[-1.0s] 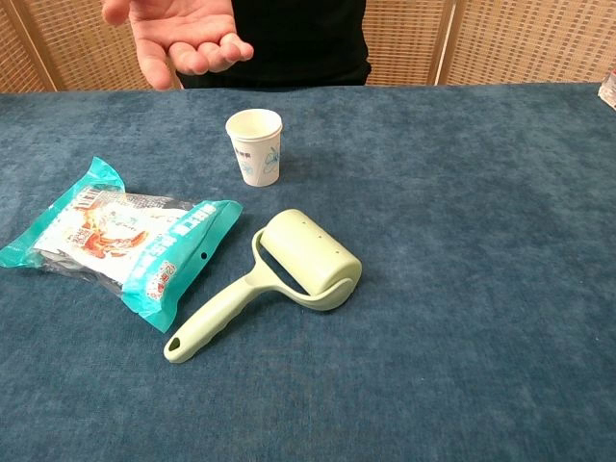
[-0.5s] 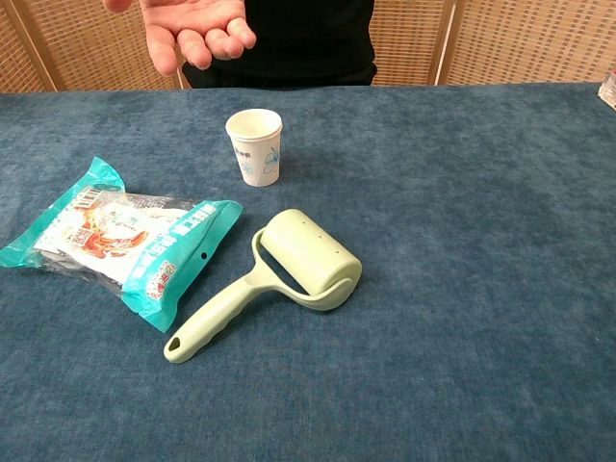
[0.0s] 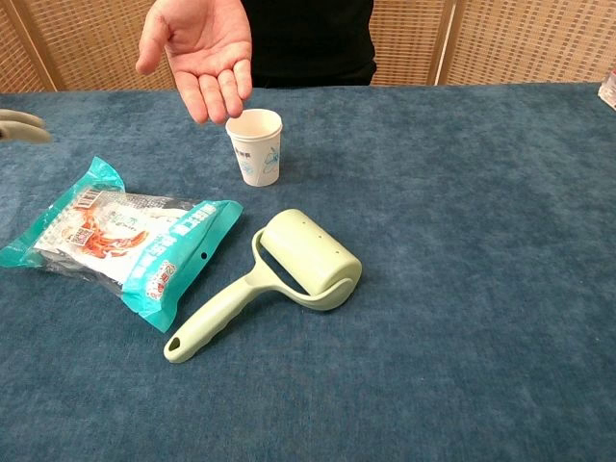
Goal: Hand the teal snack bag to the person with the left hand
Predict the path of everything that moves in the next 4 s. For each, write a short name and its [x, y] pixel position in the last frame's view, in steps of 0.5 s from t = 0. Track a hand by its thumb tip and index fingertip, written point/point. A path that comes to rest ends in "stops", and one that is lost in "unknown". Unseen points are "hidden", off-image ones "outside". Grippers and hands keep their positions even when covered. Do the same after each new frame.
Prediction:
teal snack bag: [123, 242] [123, 242] [119, 245] [110, 211] [40, 27] [63, 0] [129, 0] [161, 3] [159, 15]
five-fingered robot hand (left): [0, 229]/[51, 139] [79, 272]/[139, 179] [98, 282]/[169, 199] [111, 250]/[157, 168] [61, 97]/[101, 5] outside [128, 10]/[164, 0] outside outside
human hand (right): [142, 70]/[201, 120] [138, 71]/[199, 120] [143, 65]/[205, 114] [154, 59]/[208, 111] [144, 46]/[210, 84] [103, 31]/[166, 55] [99, 30]/[158, 30] [103, 34]/[178, 39] [108, 43]/[185, 62]

